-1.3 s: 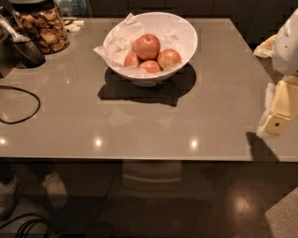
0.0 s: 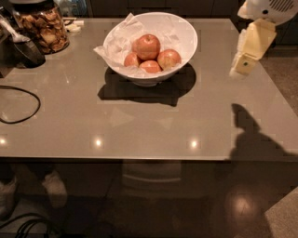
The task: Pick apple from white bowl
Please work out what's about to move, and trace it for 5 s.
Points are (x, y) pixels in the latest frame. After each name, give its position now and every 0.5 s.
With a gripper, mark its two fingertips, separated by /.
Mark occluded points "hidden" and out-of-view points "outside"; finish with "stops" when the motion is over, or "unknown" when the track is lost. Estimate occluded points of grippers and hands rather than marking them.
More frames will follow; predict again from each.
robot gripper with yellow fingers: (236, 76)/(240, 50) (222, 72)/(226, 46) (185, 62)/(188, 37) (175, 57)/(178, 33) (158, 48)/(162, 26) (147, 44)/(153, 22) (141, 45)/(148, 24) (138, 50)/(146, 28) (135, 55)/(144, 34) (134, 58)/(144, 37) (134, 59)/(144, 38)

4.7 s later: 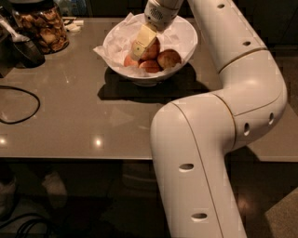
large red apple: (148, 47) (148, 47) (148, 47) (148, 47) (147, 47) (147, 45) (146, 36) (146, 27) (149, 20) (157, 17) (169, 20)
robot gripper with yellow fingers: (134, 59)/(143, 38) (134, 59)/(144, 39) (134, 60)/(144, 40) (136, 59)/(144, 42) (137, 57)/(145, 44) (136, 54)/(144, 41) (135, 44)/(143, 31) (135, 36)/(143, 23) (137, 28)/(144, 15) (145, 27)/(152, 13) (156, 30)/(162, 15)

